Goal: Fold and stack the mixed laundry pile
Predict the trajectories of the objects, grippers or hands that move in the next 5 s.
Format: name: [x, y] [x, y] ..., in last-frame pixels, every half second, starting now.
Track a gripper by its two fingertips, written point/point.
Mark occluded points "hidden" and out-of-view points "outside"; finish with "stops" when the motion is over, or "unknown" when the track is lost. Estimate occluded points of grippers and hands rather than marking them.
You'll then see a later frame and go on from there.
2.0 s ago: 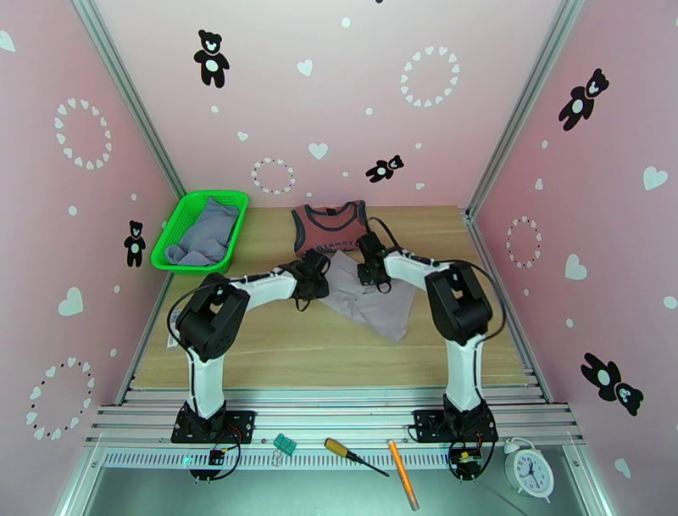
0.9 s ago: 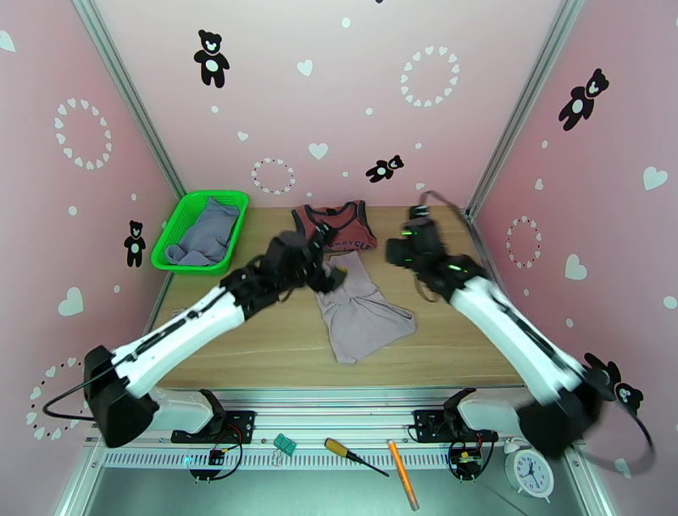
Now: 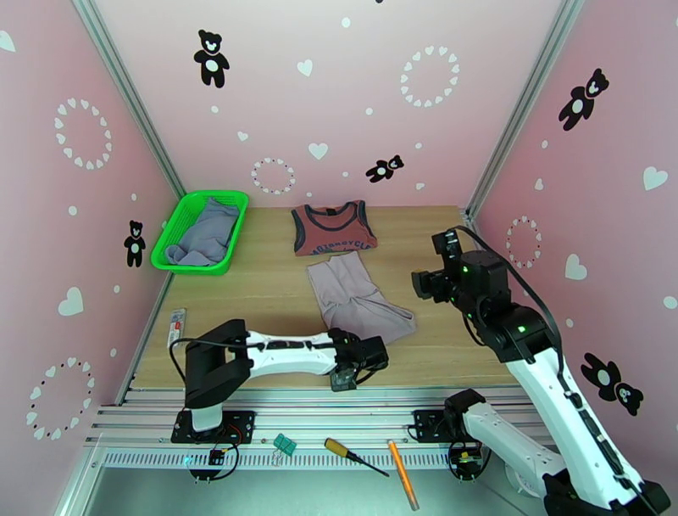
light mauve-gray garment: [357, 307] [356, 307] [347, 308] [345, 308] [345, 308] [342, 301] [337, 290] [333, 283] [329, 281] stops
left gripper: [345, 368]/[358, 363] [344, 360]/[348, 358] [325, 364]/[328, 362] [322, 364]/[325, 362] [323, 363]/[326, 361] [325, 351]/[329, 349] [318, 302]/[321, 301] [309, 269]/[313, 268] [303, 267]/[307, 267] [295, 265]/[309, 268] [292, 276]/[309, 277]
right gripper: [426, 285]/[411, 286] [420, 291]/[407, 295] [410, 312]/[407, 325] [396, 342]/[400, 353] [391, 342]/[394, 347] [388, 332]/[390, 334] [372, 292]/[373, 295] [358, 264]/[357, 267] [351, 258]/[349, 261] [361, 250]/[348, 256] [367, 255]/[352, 261]

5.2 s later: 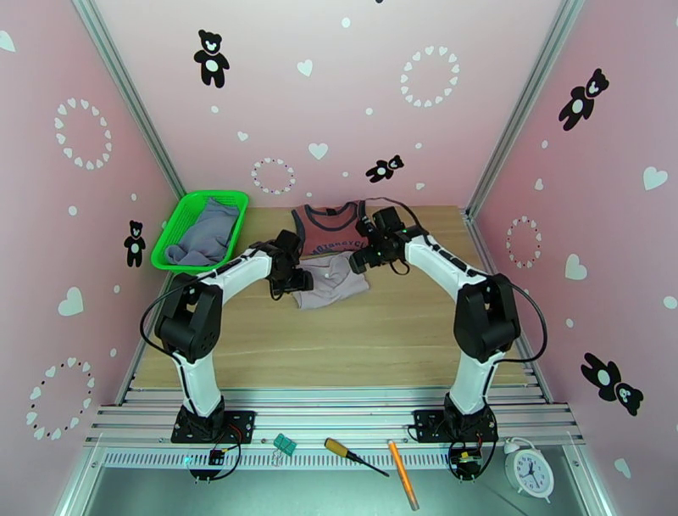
light mauve-gray garment: [328, 280] [328, 280] [332, 279] [333, 273] [333, 230] [331, 219] [331, 227] stops
blue-gray garment: [206, 236] [206, 236] [206, 236] [206, 236] [206, 236] [206, 236] [206, 236] [206, 236] [206, 236] [203, 221] [201, 206]
left gripper: [293, 286]/[310, 286] [294, 287]/[313, 287] [304, 284]/[311, 284] [304, 272]/[307, 272] [303, 229]/[306, 229] [305, 219]/[308, 219] [299, 231]/[304, 230] [253, 232]/[263, 228] [207, 234]/[222, 226] [198, 212]/[209, 207] [189, 190]/[196, 187]
right gripper: [367, 263]/[352, 269] [372, 268]/[355, 270] [363, 272]/[357, 273] [364, 267]/[360, 268] [364, 226]/[361, 227] [359, 217]/[356, 218] [360, 232]/[355, 233] [361, 256]/[350, 259] [361, 279]/[345, 285] stops

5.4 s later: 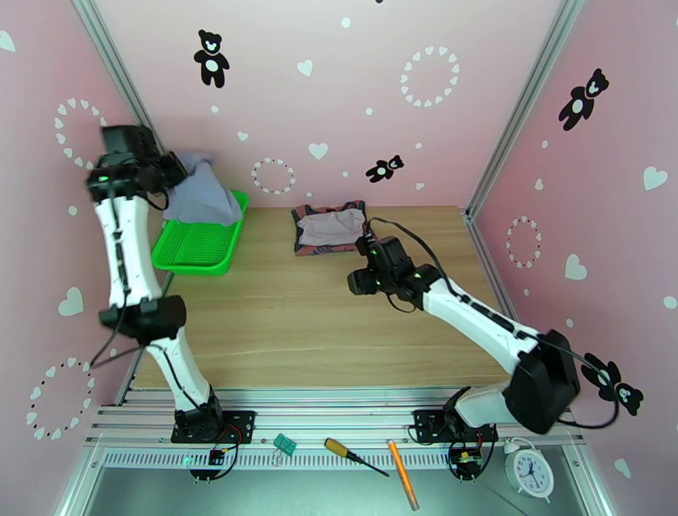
blue-gray garment: [199, 194] [278, 244] [315, 306] [314, 317] [314, 317] [312, 315] [312, 302] [332, 294] [334, 295] [312, 300] [313, 300]
left gripper: [182, 173]/[185, 172] [271, 216]/[274, 216] [315, 279]/[318, 279] [296, 283]/[311, 283] [294, 302]/[304, 302] [293, 310]/[298, 310] [296, 286]/[299, 286] [298, 281]/[301, 282] [300, 275]/[305, 276] [283, 281]/[299, 283] [271, 304]/[286, 304]
right gripper: [363, 282]/[347, 287] [388, 296]/[372, 299] [396, 307]/[380, 309] [391, 310]/[375, 312] [363, 287]/[354, 289] [346, 270]/[342, 272] [375, 272]/[372, 273] [399, 251]/[396, 252] [377, 230]/[372, 231] [368, 253]/[354, 258] [364, 293]/[351, 300]

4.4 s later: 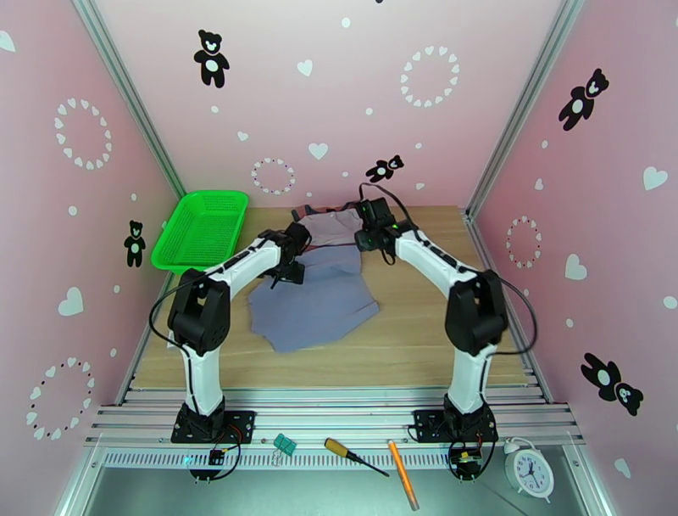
blue-gray garment: [312, 300] [312, 300] [315, 298] [317, 295] [318, 293] [320, 292] [320, 292] [320, 292] [325, 285] stops
left gripper: [286, 275]/[302, 278] [270, 305]/[287, 305] [274, 301]/[284, 301] [277, 296]/[282, 296] [276, 290]/[287, 291] [274, 285]/[291, 286] [270, 313]/[286, 312] [255, 299]/[268, 293] [272, 321]/[288, 319] [294, 314]/[309, 317] [302, 303]/[314, 307]
right gripper: [369, 243]/[355, 247] [364, 291]/[350, 298] [363, 301]/[355, 305] [363, 306]/[359, 308] [369, 292]/[361, 298] [375, 278]/[362, 288] [338, 329]/[325, 339] [293, 324]/[291, 328] [307, 290]/[305, 293] [313, 280]/[311, 283] [315, 279]/[312, 282]

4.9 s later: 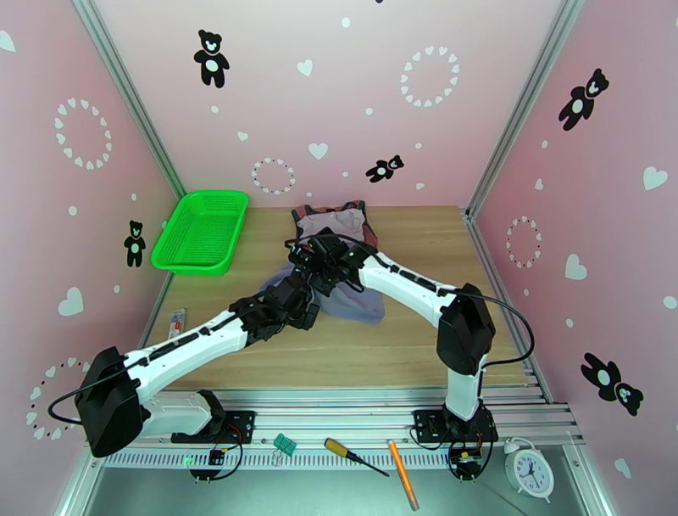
blue-gray garment: [328, 285] [328, 285] [328, 286] [327, 293] [326, 294] [323, 291] [331, 274] [341, 254] [341, 214] [339, 305] [339, 321]
left gripper: [302, 305]/[316, 309] [304, 298]/[308, 300] [290, 295]/[293, 296] [282, 287]/[286, 288] [280, 290]/[283, 291] [275, 287]/[279, 288] [282, 253]/[285, 254] [291, 213]/[294, 214] [287, 202]/[290, 203] [284, 299]/[287, 300] [286, 309]/[289, 310]
right gripper: [315, 279]/[312, 282] [315, 278]/[312, 281] [318, 291]/[307, 300] [335, 323]/[324, 332] [346, 333]/[342, 338] [357, 321]/[355, 324] [375, 277]/[374, 280] [395, 226]/[394, 229] [403, 209]/[402, 212] [385, 321]/[385, 324] [378, 326]/[377, 329]

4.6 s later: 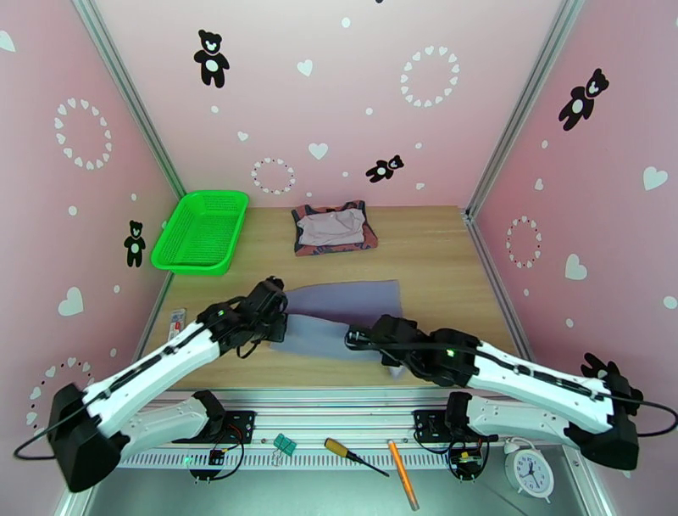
blue-gray garment: [339, 323] [338, 320] [338, 317] [338, 317] [338, 316] [338, 316] [334, 313] [330, 310] [327, 308] [333, 307] [338, 306]
left gripper: [283, 319]/[286, 320] [287, 306]/[290, 307] [291, 294]/[295, 295] [288, 292]/[301, 294] [286, 300]/[304, 301] [285, 315]/[303, 315] [286, 309]/[299, 309] [287, 302]/[295, 302] [292, 297]/[295, 297] [309, 294]/[312, 294] [327, 292]/[330, 292]
right gripper: [381, 343]/[381, 346] [377, 322]/[376, 325] [372, 300]/[370, 304] [373, 284]/[364, 292] [367, 289]/[354, 298] [355, 309]/[340, 315] [348, 311]/[333, 316] [341, 313]/[325, 316] [338, 315]/[323, 317] [356, 318]/[342, 319] [374, 321]/[362, 322]

